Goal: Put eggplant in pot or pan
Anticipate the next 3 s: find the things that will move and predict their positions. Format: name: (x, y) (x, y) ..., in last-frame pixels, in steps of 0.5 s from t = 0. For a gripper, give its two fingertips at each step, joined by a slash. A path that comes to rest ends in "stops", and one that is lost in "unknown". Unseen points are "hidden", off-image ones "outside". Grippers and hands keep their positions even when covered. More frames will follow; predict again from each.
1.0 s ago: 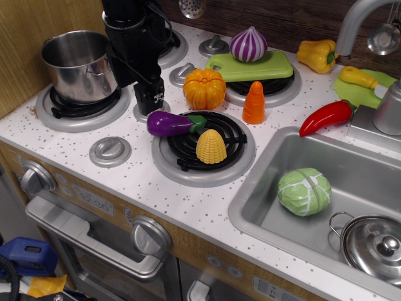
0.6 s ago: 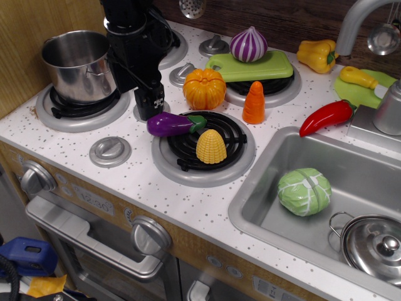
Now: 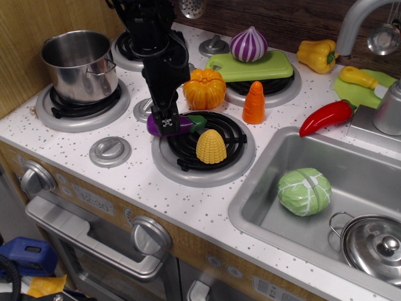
purple toy eggplant: (175, 124) (175, 124) (175, 124) (165, 110) (148, 87) (96, 45) (55, 15)
black robot gripper: (169, 134)/(167, 118) (164, 137)/(168, 119) (160, 140)/(169, 119) (151, 124)/(157, 109) (135, 100)/(140, 85) (79, 58)/(86, 43) (41, 29)/(48, 14)

